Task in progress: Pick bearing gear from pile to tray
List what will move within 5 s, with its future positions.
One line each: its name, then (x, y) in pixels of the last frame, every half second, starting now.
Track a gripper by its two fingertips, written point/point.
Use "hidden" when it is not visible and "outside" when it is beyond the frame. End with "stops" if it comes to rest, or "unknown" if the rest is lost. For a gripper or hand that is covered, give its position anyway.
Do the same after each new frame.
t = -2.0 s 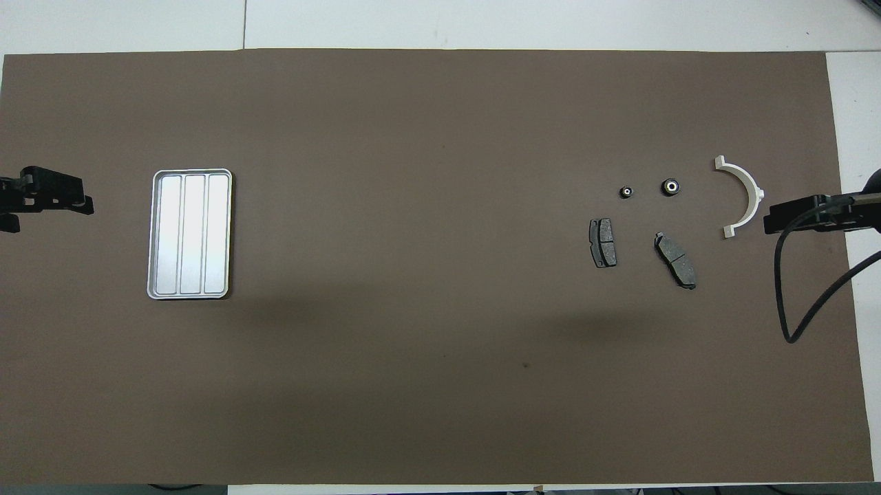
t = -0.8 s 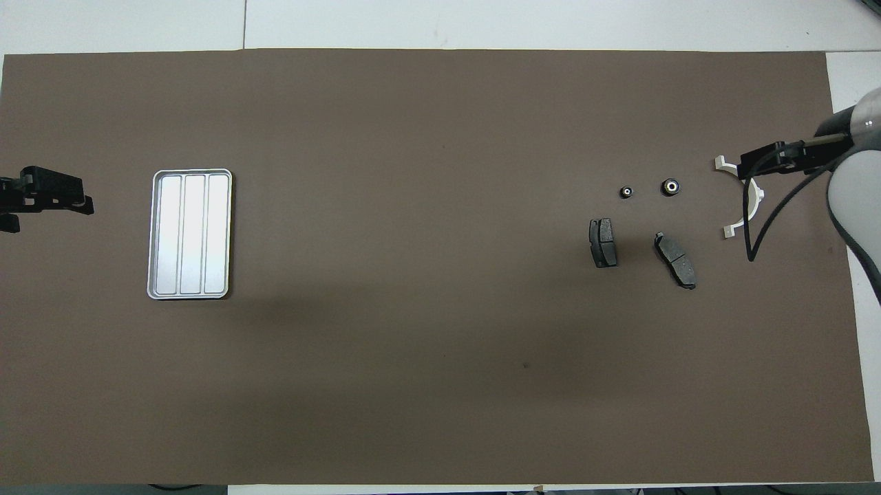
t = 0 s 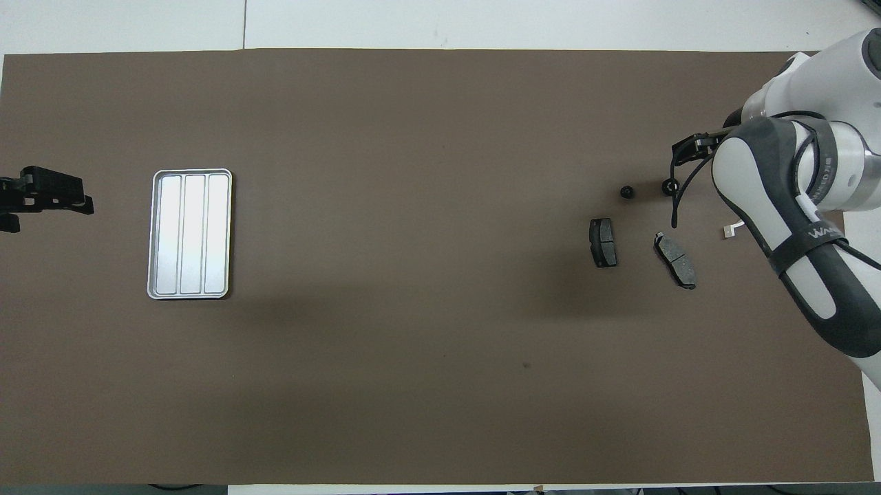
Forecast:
robot's right gripper: (728, 153)/(677, 160) (716, 166)/(667, 173) (712, 174)/(664, 180) (704, 177)/(658, 184) (693, 184)/(657, 189) (685, 189)/(664, 193) (694, 167)/(677, 171) (642, 138)/(621, 140) (467, 192)/(445, 192) (439, 205)/(419, 206) (435, 219)/(417, 221)

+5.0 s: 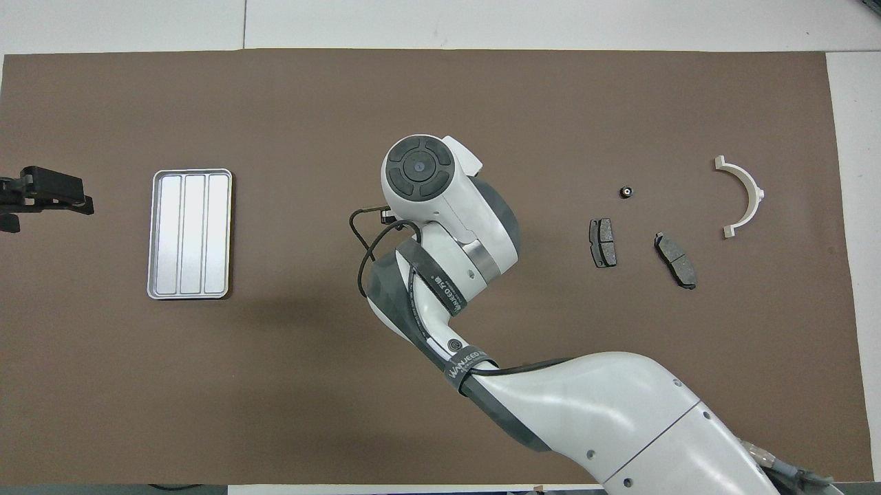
robot's left gripper: (84, 206)/(14, 223) (96, 207)/(26, 223) (96, 207)/(26, 223) (125, 196)/(59, 221) (268, 202)/(210, 228) (395, 204)/(350, 233) (439, 204)/(401, 231) (450, 210)/(412, 237) (442, 215)/(415, 235) (440, 216)/(413, 236) (433, 222)/(419, 232)
robot's right gripper: (435, 220)/(417, 221) (439, 233)/(422, 234) (449, 234)/(416, 236) (555, 160)/(502, 166) (666, 133)/(615, 143) (657, 158)/(613, 169) (654, 175)/(611, 186) (649, 183)/(607, 193) stops

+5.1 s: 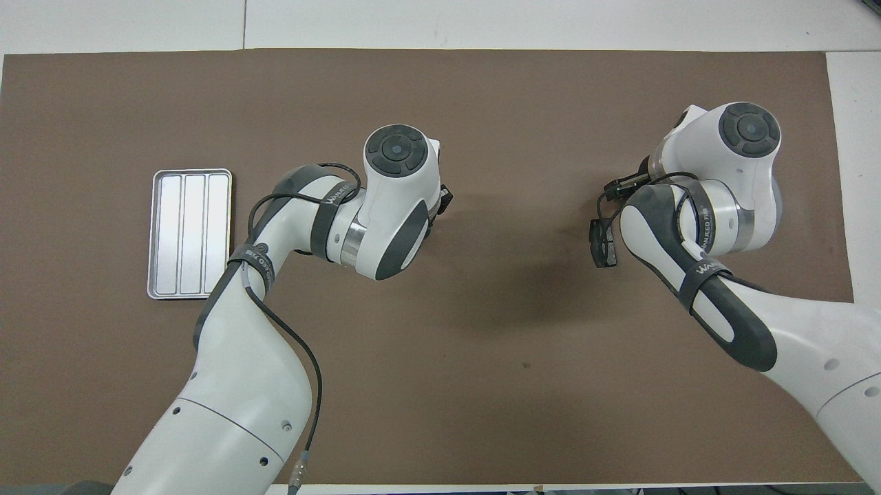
large black bearing gear: hidden (308, 252) (239, 254) (195, 261) (199, 270) (200, 272) (200, 272) (200, 272) (200, 272) hidden hidden
small black bearing gear: (626, 191) (626, 191) hidden hidden hidden hidden hidden (420, 242) stops
robot's left gripper: (425, 221)/(411, 232) (338, 238)/(321, 248) (223, 246)/(206, 252) (208, 255)/(191, 261) (202, 262)/(185, 267) (205, 264)/(188, 269) (205, 264)/(188, 269) (210, 262)/(182, 270) (210, 237)/(179, 249) (323, 209)/(297, 228) (414, 199)/(389, 220)
robot's right gripper: (650, 185)/(614, 194) (635, 189)/(623, 192) (651, 152)/(638, 155) (522, 159)/(506, 160) (419, 213)/(405, 213) (418, 225)/(406, 226) (425, 239)/(413, 240) (446, 226)/(409, 226) (579, 129)/(524, 136) (758, 111)/(690, 123) (836, 168)/(761, 173)

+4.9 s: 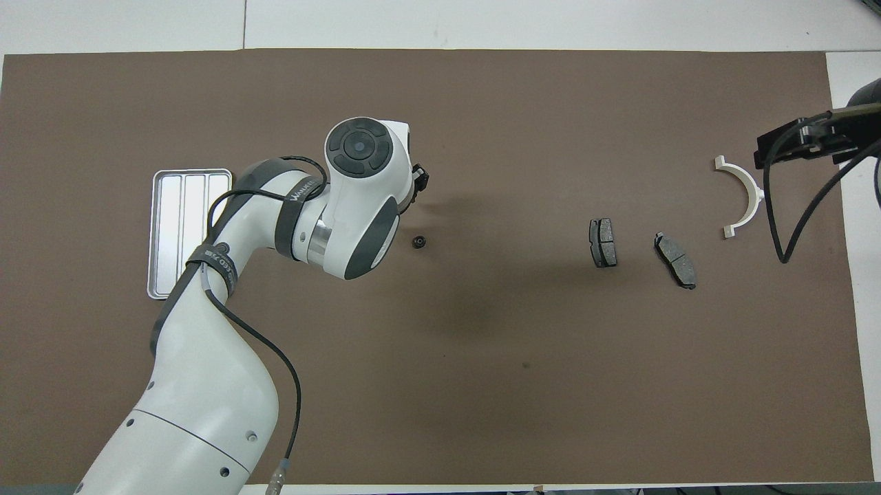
small black bearing gear: (420, 242) hidden hidden hidden hidden hidden (316, 231) (204, 219) (186, 217) (185, 225) (187, 230)
robot's left gripper: (409, 198)/(385, 218) (425, 220)/(402, 239) (422, 225)/(403, 241) (425, 229)/(410, 242) (421, 232)/(412, 240) (409, 235)/(400, 243) (320, 213)/(309, 220) (204, 209)/(192, 214) (187, 207)/(176, 212) (186, 215)/(175, 220) (189, 221)/(179, 225)
robot's right gripper: (835, 157)/(761, 162) (816, 206)/(744, 210) (833, 195)/(757, 200) (844, 190)/(766, 195) (834, 199)/(758, 203) (822, 205)/(750, 206) (823, 205)/(750, 206) (823, 205)/(750, 206) (825, 211)/(753, 213) (837, 215)/(763, 218) (842, 214)/(766, 219)

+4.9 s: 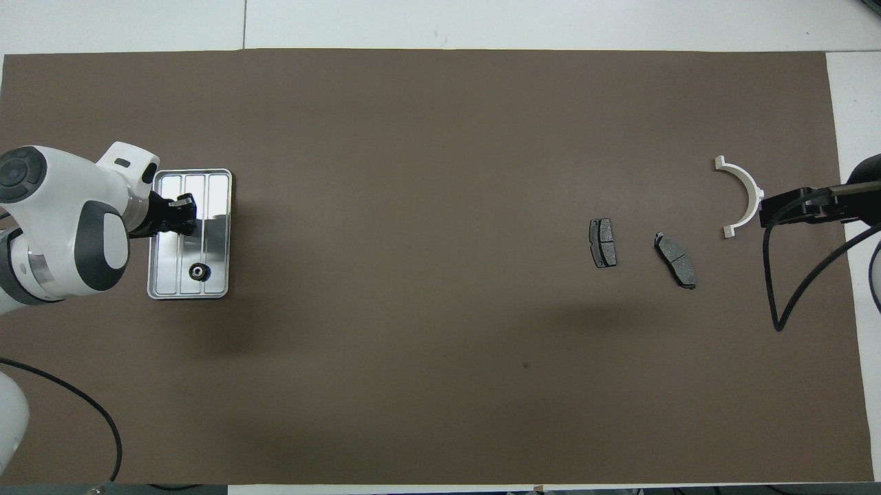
robot's left gripper: (189, 221)/(179, 225) (196, 219)/(172, 229) (195, 214)/(162, 228) (167, 206)/(118, 229) (126, 208)/(70, 234) (71, 235)/(6, 262) (72, 237)/(6, 260) (88, 213)/(20, 230) (90, 209)/(22, 225) (98, 211)/(30, 226) (94, 206)/(24, 221)

